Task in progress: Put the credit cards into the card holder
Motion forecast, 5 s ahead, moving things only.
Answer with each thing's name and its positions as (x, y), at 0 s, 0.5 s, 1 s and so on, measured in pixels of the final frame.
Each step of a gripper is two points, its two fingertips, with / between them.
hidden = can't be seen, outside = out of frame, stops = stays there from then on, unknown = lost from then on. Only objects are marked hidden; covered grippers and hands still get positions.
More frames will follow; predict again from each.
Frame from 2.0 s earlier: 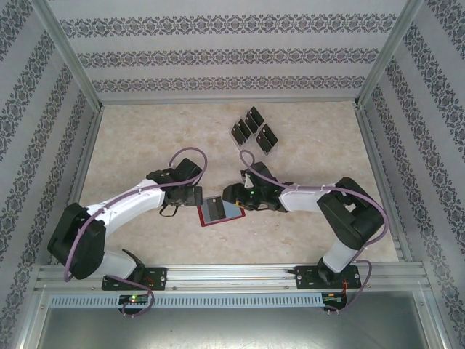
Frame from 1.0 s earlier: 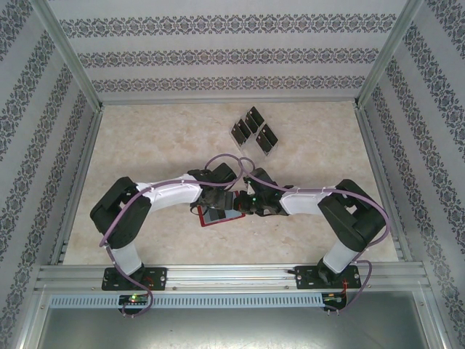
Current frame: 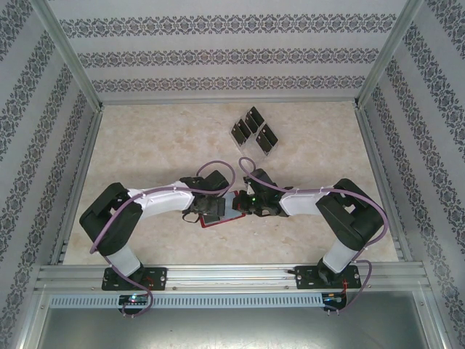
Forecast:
robot's left gripper: (193, 208)/(217, 210) (190, 209)/(214, 210) (183, 195)/(209, 195) (170, 214)/(195, 214) (171, 213)/(197, 212) (172, 213)/(197, 212) (171, 210)/(196, 208) (162, 204)/(188, 199) (160, 202)/(185, 196) (162, 203)/(187, 196) (174, 208)/(198, 205)
robot's right gripper: (234, 206)/(234, 206) (233, 206)/(234, 206) (229, 193)/(235, 194) (229, 207)/(236, 208) (231, 214)/(238, 215) (234, 215)/(235, 215) (231, 214)/(232, 214) (213, 212)/(214, 212) (197, 219)/(203, 219) (202, 200)/(212, 200) (222, 195)/(231, 196)

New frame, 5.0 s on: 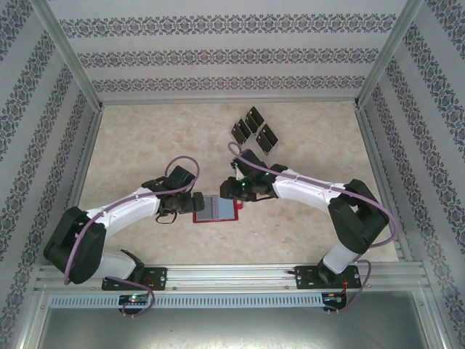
black credit card: (264, 142) hidden (264, 142) (264, 142) (263, 143) (262, 143) (256, 150) (240, 178) (226, 199) (222, 204) (219, 204)
robot's right gripper: (223, 194)/(231, 196) (250, 150)/(260, 151) (260, 139)/(269, 138) (262, 140)/(270, 139) (263, 141)/(268, 140) (264, 140)/(264, 140) (261, 131)/(262, 131) (244, 152)/(244, 153) (229, 199)/(230, 199) (225, 203)/(226, 204) (223, 204)/(223, 204)

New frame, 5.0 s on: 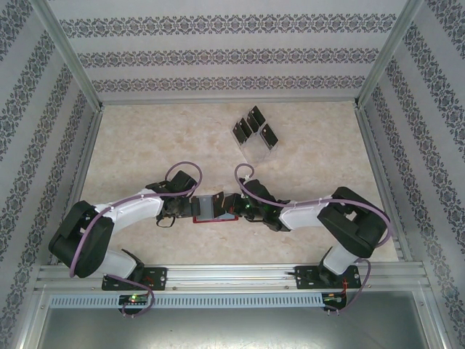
black credit card: (219, 204) (217, 205) (217, 206) (216, 206) (214, 206) (212, 207) (212, 207) (212, 207) (212, 207) (211, 208) (207, 209)
robot's left gripper: (169, 212)/(194, 210) (168, 212)/(193, 210) (168, 212)/(193, 210) (168, 212)/(193, 210) (168, 212)/(193, 210) (168, 212)/(193, 210) (168, 211)/(193, 209) (181, 200)/(206, 199) (193, 203)/(218, 205) (195, 203)/(220, 204) (190, 206)/(215, 208)

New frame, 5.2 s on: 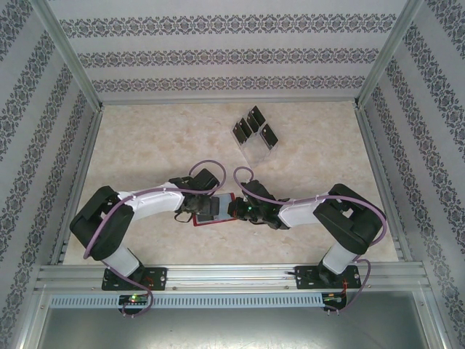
red card holder: (214, 209) (214, 209) (213, 209) (213, 209) (213, 209) (213, 209) (213, 209) (214, 208) (216, 206) (223, 208) (227, 208)
robot's left gripper: (187, 207)/(212, 208) (185, 207)/(210, 207) (185, 200)/(210, 199) (172, 209)/(198, 208) (170, 213)/(196, 212) (179, 207)/(201, 200) (188, 204)/(208, 197) (189, 204)/(209, 196) (196, 197)/(214, 189) (210, 190)/(226, 182) (232, 199)/(249, 191)
robot's right gripper: (229, 210)/(230, 210) (229, 210)/(230, 210) (227, 204)/(228, 204) (227, 202)/(233, 203) (227, 205)/(234, 205) (233, 199)/(241, 199) (231, 209)/(232, 209) (231, 214)/(232, 214) (230, 213)/(231, 213) (239, 201)/(239, 201) (265, 203)/(271, 204)

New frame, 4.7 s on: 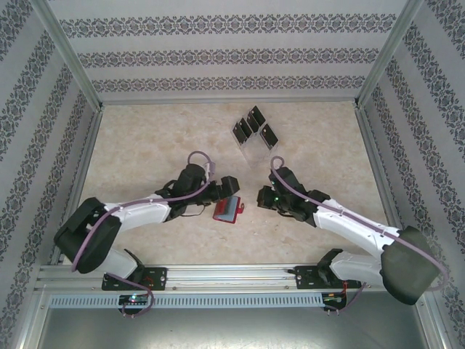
red card holder: (227, 209) (227, 207) (227, 207) (227, 206) (230, 205) (234, 205) stops
robot's left gripper: (222, 194)/(239, 186) (227, 186)/(245, 179) (199, 181)/(218, 172) (179, 195)/(204, 192) (187, 205)/(212, 207) (208, 202)/(232, 206) (208, 200)/(232, 205) (207, 201)/(231, 205) (198, 190)/(223, 191) (205, 192)/(229, 191) (205, 195)/(229, 194)
robot's right gripper: (259, 197)/(260, 197) (255, 204)/(265, 206) (240, 204)/(250, 205) (244, 206)/(248, 207) (248, 204)/(248, 204) (254, 196)/(255, 196) (254, 194)/(255, 194) (245, 210)/(246, 210) stops

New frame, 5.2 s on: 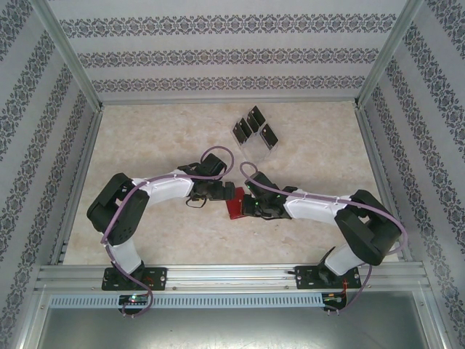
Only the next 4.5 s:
robot's right gripper: (244, 209)/(245, 209) (251, 182)/(258, 183) (248, 193)/(255, 193) (250, 194)/(254, 194) (251, 194)/(252, 194) (247, 193)/(248, 193) (241, 199)/(241, 199) stops

